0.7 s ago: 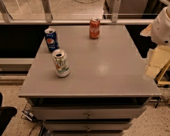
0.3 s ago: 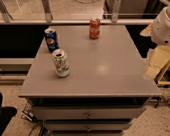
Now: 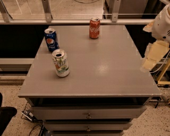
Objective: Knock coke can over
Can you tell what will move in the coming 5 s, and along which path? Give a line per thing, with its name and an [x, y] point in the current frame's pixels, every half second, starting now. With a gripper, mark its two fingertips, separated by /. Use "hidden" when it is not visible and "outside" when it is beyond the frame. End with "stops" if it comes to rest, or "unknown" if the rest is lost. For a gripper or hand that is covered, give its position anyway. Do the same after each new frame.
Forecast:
robot gripper: [143, 70]/[144, 29] [133, 63]/[144, 30] [124, 53]/[141, 25] [118, 44]/[138, 19] [116, 37]/[139, 12] [109, 34]/[131, 13] [103, 32]/[123, 14] [97, 31]/[116, 14] [93, 31]/[111, 15] [89, 31]/[105, 18] [86, 29]/[100, 20]

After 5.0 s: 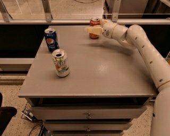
red coke can: [95, 28] [92, 29] [91, 30] [90, 30] [91, 27] [93, 25] [95, 24] [97, 26] [100, 29] [101, 34] [100, 39]
robot gripper: [86, 29]/[100, 20] [87, 27]/[95, 21] [86, 27]/[92, 22] [86, 27]/[92, 22] [86, 25]/[92, 20] [86, 22]/[92, 17] [88, 24]/[93, 18] [89, 26]/[94, 20] [91, 31]/[96, 24] [93, 36]/[97, 29] [92, 43]/[96, 36]

